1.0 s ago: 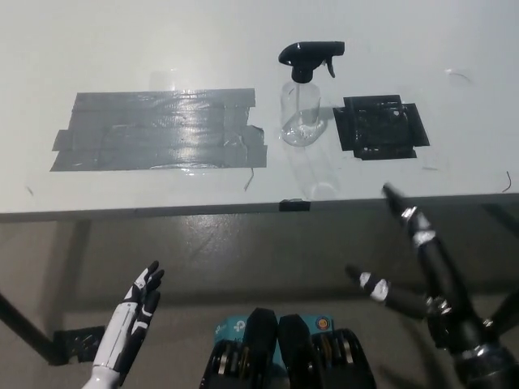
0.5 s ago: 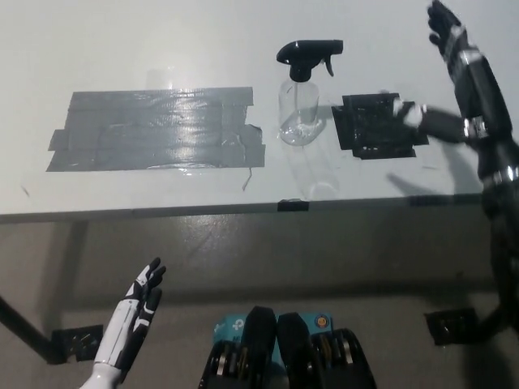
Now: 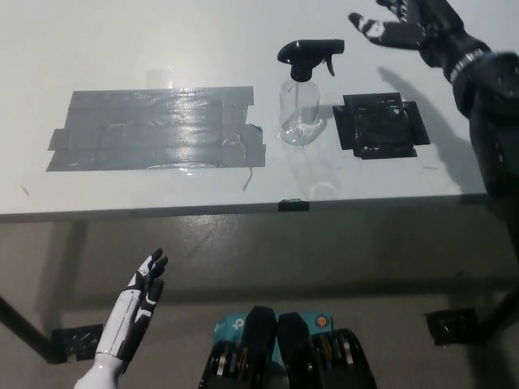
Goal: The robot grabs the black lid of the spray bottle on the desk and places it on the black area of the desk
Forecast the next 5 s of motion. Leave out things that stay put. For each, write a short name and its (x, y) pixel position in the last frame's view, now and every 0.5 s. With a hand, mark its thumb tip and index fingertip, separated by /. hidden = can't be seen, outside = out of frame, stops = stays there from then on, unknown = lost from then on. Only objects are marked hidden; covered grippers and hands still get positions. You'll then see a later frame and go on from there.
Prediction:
black spray bottle lid with tube: (308, 59) (308, 59) (308, 59) (308, 59) (308, 59) (309, 57) (311, 49) (318, 29) hidden hidden (410, 60)
left robot hand: (161, 281)/(160, 250) (166, 282)/(166, 252) (170, 280)/(170, 250) (176, 277)/(174, 247) (181, 276)/(175, 243) (182, 274)/(175, 241) (179, 268)/(174, 236) (180, 265)/(177, 232) (181, 264)/(178, 232) (182, 265)/(178, 232) (180, 268)/(175, 235)
right robot hand: (350, 16)/(369, 0) (311, 39)/(318, 6) (313, 64)/(313, 17) (314, 69)/(313, 22) (303, 64)/(300, 18) (304, 64)/(302, 23) (312, 58)/(311, 28) (321, 34)/(319, 11) outside outside (405, 69)/(410, 41)

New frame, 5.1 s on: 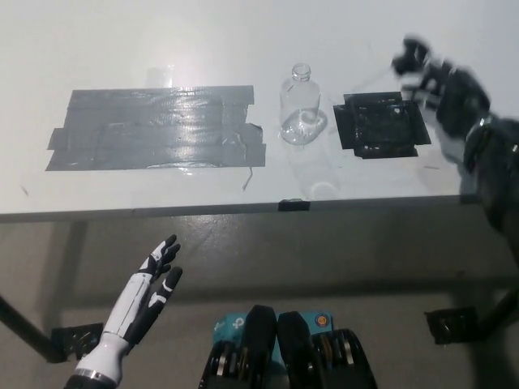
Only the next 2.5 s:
black spray bottle lid with tube: (410, 60) (395, 122) stops
left robot hand: (179, 268)/(174, 236) (178, 267)/(172, 233) (179, 263)/(172, 230) (178, 257)/(173, 225) (176, 250)/(174, 221) (185, 258)/(180, 228)
right robot hand: (405, 69)/(410, 41) (388, 109)/(418, 74) (389, 43)/(432, 26) (383, 60)/(435, 29) (375, 155)/(431, 78) (375, 223)/(421, 158)

